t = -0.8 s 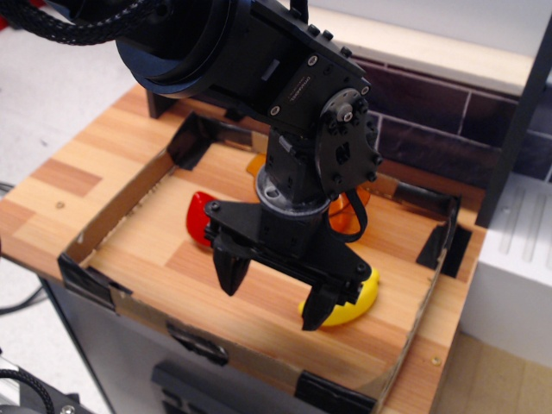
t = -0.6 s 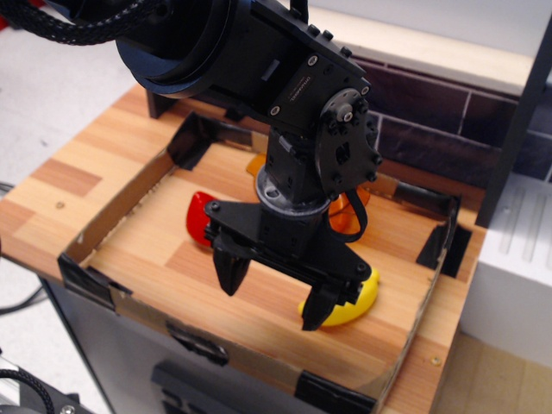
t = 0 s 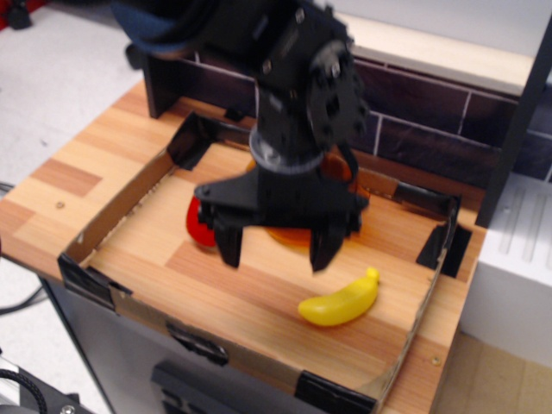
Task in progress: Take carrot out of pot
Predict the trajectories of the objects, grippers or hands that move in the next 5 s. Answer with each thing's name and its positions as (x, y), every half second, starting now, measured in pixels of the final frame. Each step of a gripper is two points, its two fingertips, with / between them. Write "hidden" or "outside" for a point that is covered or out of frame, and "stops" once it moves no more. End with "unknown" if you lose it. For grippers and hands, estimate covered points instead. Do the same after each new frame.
orange toy carrot: hidden (298, 205) (298, 205) (298, 205) (298, 205) (300, 199) (301, 192) (303, 189) (293, 141) (254, 162) (227, 251)
black robot gripper: (232, 266)/(317, 270) (246, 203)/(318, 177) (258, 179)/(301, 129) (272, 194)/(304, 147) (285, 209)/(308, 166) (287, 210)/(307, 174) (289, 212)/(306, 182) (289, 213)/(305, 185) (274, 170)/(296, 140) (230, 193)/(265, 161) (199, 281)/(244, 247)

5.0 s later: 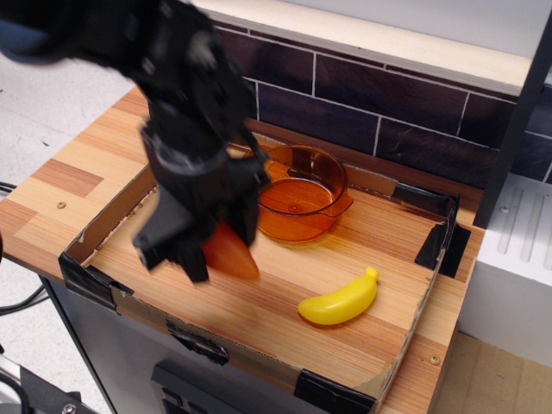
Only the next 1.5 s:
orange toy carrot: (227, 251) (234, 297) (229, 301) (224, 306)
black robot gripper: (199, 281)/(244, 247) (207, 318)/(257, 286) (208, 299)/(263, 261) (209, 280)/(269, 235)

